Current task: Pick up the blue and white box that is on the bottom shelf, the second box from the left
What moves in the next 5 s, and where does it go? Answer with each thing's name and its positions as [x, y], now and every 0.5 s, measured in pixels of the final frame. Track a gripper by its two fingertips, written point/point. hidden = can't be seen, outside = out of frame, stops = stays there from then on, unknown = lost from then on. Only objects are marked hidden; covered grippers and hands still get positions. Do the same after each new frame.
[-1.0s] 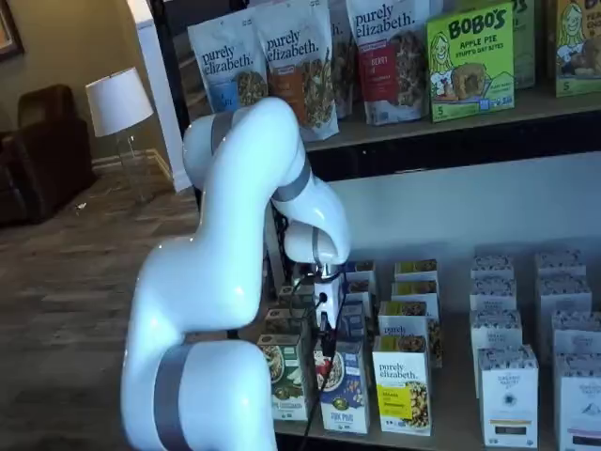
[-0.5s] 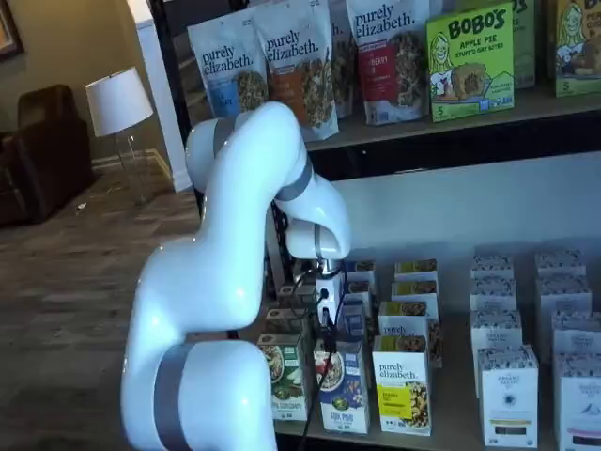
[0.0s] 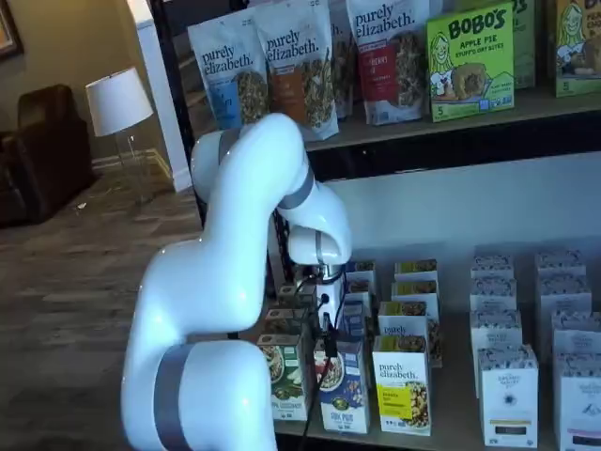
gripper: [331, 352]/[338, 326] [333, 355]/[340, 330] [334, 360]/[340, 335] [337, 364]/[343, 339] [338, 367]/[345, 342] [338, 369]/[344, 345] [338, 368]/[343, 349] [339, 369]/[344, 350] [340, 371]/[344, 352] stops

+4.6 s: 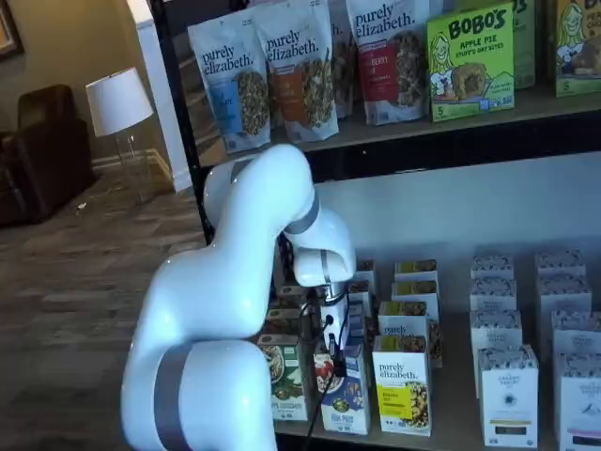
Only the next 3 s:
blue and white Flax Plus box: [343, 388] [341, 387] [340, 385] [332, 379] [325, 374] [319, 375] [316, 377]
gripper: [341, 370]/[345, 355] [340, 370]/[344, 356] [338, 369]/[341, 354] [330, 364]/[334, 349] [322, 358]/[326, 342] [316, 357]/[321, 340] [312, 356]/[317, 339]

